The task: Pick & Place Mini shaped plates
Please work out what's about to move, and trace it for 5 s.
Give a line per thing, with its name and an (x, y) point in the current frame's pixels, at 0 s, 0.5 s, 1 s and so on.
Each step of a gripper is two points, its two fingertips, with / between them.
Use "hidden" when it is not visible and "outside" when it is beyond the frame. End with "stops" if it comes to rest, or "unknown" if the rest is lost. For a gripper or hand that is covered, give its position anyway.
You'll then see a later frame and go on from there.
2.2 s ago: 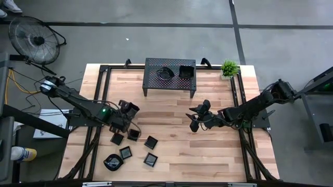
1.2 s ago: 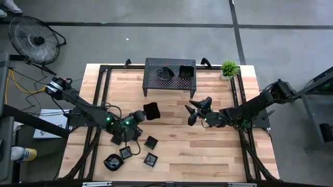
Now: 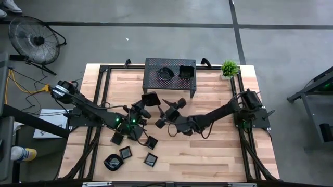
black wavy square plate: (151, 99) (151, 99) (151, 99) (151, 101) (153, 101) (158, 95) (171, 78) (179, 71) (182, 72) (186, 72) (185, 73)
robot's left gripper: (145, 99)/(145, 99) (146, 99)/(146, 99) (146, 99)/(146, 99) (148, 101)/(148, 101) (149, 101)/(145, 100) (145, 97)/(141, 97) (140, 93)/(138, 93) stops
robot's right gripper: (158, 104)/(163, 100) (157, 102)/(162, 97) (159, 100)/(160, 99) (159, 100)/(159, 100) (159, 99)/(159, 99) (164, 95)/(164, 95) (179, 78)/(179, 78) (190, 68)/(190, 68) (193, 70)/(193, 70) (193, 75)/(193, 75) (191, 74)/(192, 74)

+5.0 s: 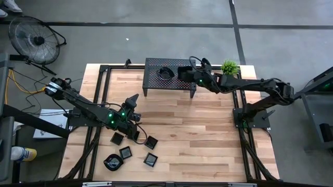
robot's left gripper: (138, 94)/(137, 96) (138, 94)/(137, 96) (139, 99)/(138, 102) (137, 107)/(136, 112) (129, 122)/(127, 126) (121, 142)/(119, 147) (118, 159)/(117, 162) (121, 173)/(120, 176) (120, 173)/(120, 176) (118, 168)/(119, 171) (120, 167)/(121, 171)
robot's right gripper: (191, 74)/(192, 74) (192, 70)/(195, 70) (191, 75)/(194, 72) (189, 93)/(192, 90) (192, 101)/(195, 98) (191, 103)/(194, 100) (190, 104)/(193, 101) (187, 110)/(189, 106) stops

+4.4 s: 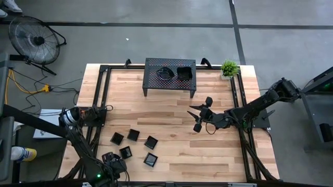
black leaf-shaped plate: (113, 163) (113, 163) (113, 163) (114, 162) (114, 162) (114, 162) (115, 162) (124, 155) (136, 147) (145, 133) (150, 111)
robot's left gripper: (118, 169)/(119, 172) (120, 168)/(121, 171) (119, 165)/(121, 172) (118, 164)/(120, 171) (116, 162)/(118, 169) (116, 164)/(117, 168) (116, 168)/(116, 168) (121, 169)/(121, 169) (134, 157)/(134, 157) (147, 140)/(147, 140) (153, 120)/(153, 120)

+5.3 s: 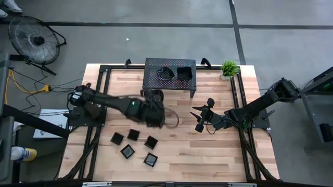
black leaf-shaped plate: (154, 97) (160, 81) (164, 73) stops
robot's left gripper: (156, 103)/(156, 103) (163, 85)/(163, 85) (164, 74)/(164, 74) (167, 75)/(167, 75) (167, 75)/(167, 75) (165, 76)/(165, 76) (165, 75)/(166, 77) (165, 74)/(166, 77) (167, 75)/(168, 77) (164, 87)/(164, 90) (149, 109)/(150, 112)

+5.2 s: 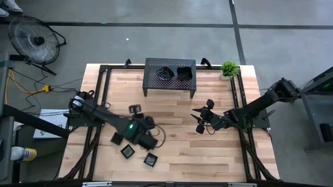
small black square dish: (117, 139) (117, 139) (117, 139) (117, 139) (117, 139) (117, 139) (117, 139) (119, 137) (121, 136) (126, 133) (143, 118)
robot's left gripper: (144, 116)/(145, 119) (125, 138)/(125, 142) (118, 147)/(117, 150) (117, 144)/(116, 146) (117, 143)/(116, 145) (117, 141)/(116, 144) (117, 141)/(117, 144) (117, 142)/(117, 143) (117, 141)/(117, 142) (127, 137)/(127, 137) (142, 122)/(142, 122)

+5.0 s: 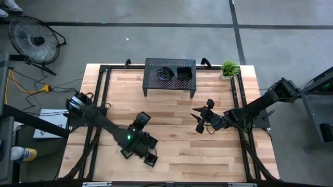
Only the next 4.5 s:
small black square dish: (143, 118) (147, 98) (149, 84) (152, 78) stops
robot's left gripper: (142, 122)/(142, 122) (146, 105)/(146, 105) (148, 89)/(148, 89) (150, 82)/(150, 82) (150, 81)/(150, 81) (151, 83)/(151, 83) (151, 82)/(151, 83) (151, 82)/(150, 84) (149, 79)/(149, 85) (144, 80)/(143, 87)

